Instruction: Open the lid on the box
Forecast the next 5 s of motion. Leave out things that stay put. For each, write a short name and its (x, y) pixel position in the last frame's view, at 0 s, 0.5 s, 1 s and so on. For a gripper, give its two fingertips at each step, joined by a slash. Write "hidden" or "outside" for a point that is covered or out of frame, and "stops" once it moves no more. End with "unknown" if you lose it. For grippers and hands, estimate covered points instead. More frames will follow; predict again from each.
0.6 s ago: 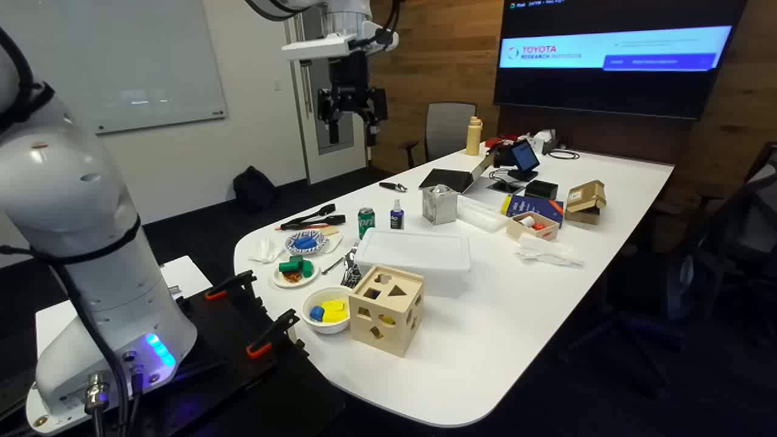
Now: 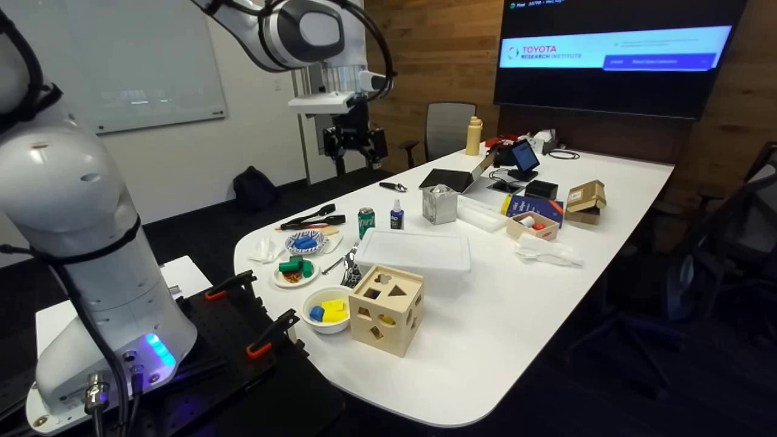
wooden lid with shape cutouts: (388, 288) (388, 288) (388, 288) (388, 288) (388, 288) (389, 288) (390, 288) (391, 289) (394, 291) (398, 292) (405, 294)
gripper: (375, 179)/(344, 176) (377, 220)/(351, 218) (382, 250)/(358, 247) (396, 266)/(372, 261) (399, 276)/(375, 271) (399, 283)/(376, 277) (405, 282)/(382, 277) (411, 287)/(388, 283) (418, 290)/(395, 285) (421, 293)/(399, 287) (432, 296)/(409, 289)

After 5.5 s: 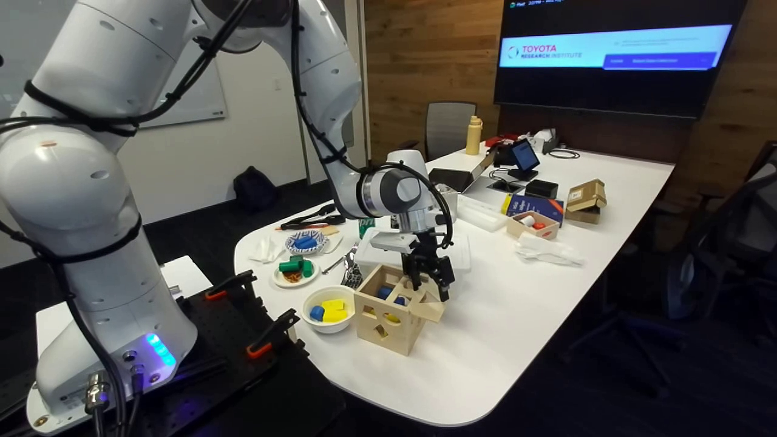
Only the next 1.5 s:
gripper: (444, 299)/(419, 292) (447, 293)/(422, 287) (449, 288)/(423, 283) (450, 279)/(423, 272)

